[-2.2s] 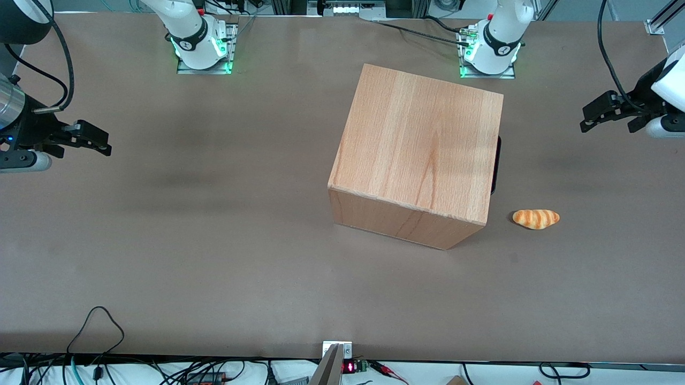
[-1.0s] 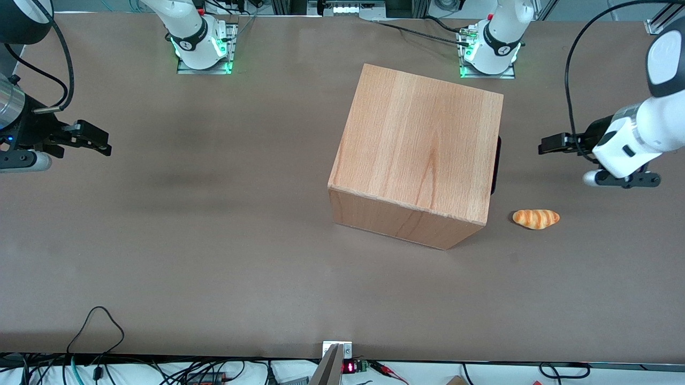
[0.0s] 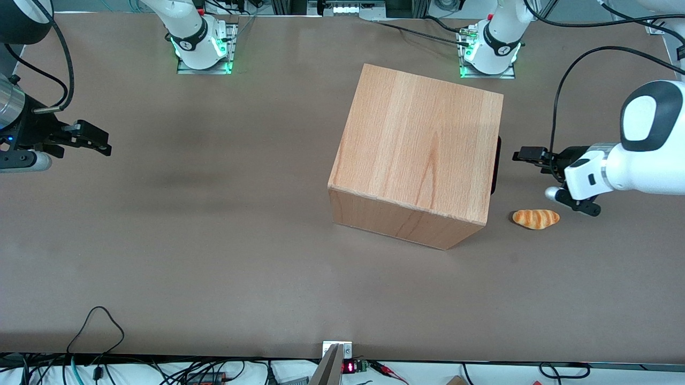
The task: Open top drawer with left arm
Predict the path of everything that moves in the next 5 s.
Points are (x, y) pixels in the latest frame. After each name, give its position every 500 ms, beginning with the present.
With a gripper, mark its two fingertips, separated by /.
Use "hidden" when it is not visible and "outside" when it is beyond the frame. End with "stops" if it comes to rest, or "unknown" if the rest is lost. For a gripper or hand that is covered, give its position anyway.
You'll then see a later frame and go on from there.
wooden top drawer with black handle: (432, 164) (432, 164) (432, 164) (432, 164) (432, 164) (433, 164) (434, 164) (444, 166) (466, 170) (489, 174) (510, 178)
gripper: (515, 157)/(540, 169) (497, 154)/(522, 168) (494, 156)/(519, 169) (497, 158)/(522, 170) (495, 159)/(519, 171) (491, 162)/(515, 173) (489, 165)/(513, 177) (496, 179)/(520, 190) (517, 184)/(543, 194) (542, 190)/(567, 197) (564, 194)/(590, 199)

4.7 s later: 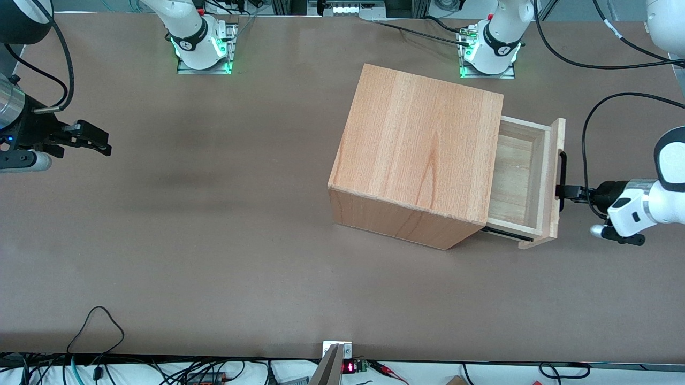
wooden top drawer with black handle: (498, 175) (519, 180) (530, 182) (539, 183) stops
gripper: (549, 192)/(574, 198) (571, 196)/(597, 200) (585, 198)/(610, 201) (591, 199)/(616, 202) (594, 202)/(619, 205) (597, 201)/(623, 204) (611, 195)/(638, 198) (621, 190)/(650, 194) (616, 177)/(648, 181) (594, 155)/(634, 158) (579, 146)/(620, 148)

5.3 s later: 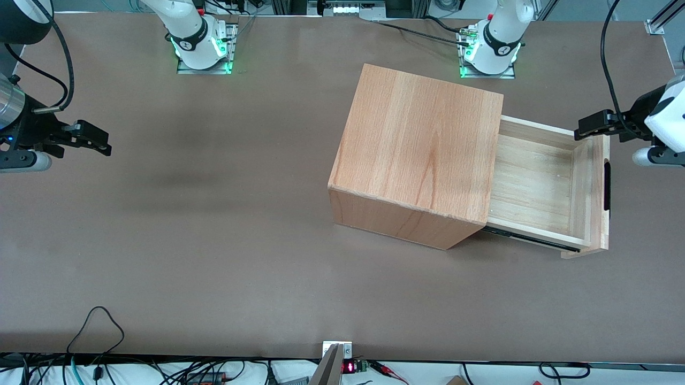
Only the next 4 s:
gripper: (577, 136)/(618, 138) (577, 135)/(617, 136) (567, 132)/(607, 134) (567, 133)/(607, 134) (566, 133)/(606, 135) (566, 133)/(607, 135) (564, 134)/(604, 135) (567, 126)/(607, 127) (570, 121)/(610, 122)

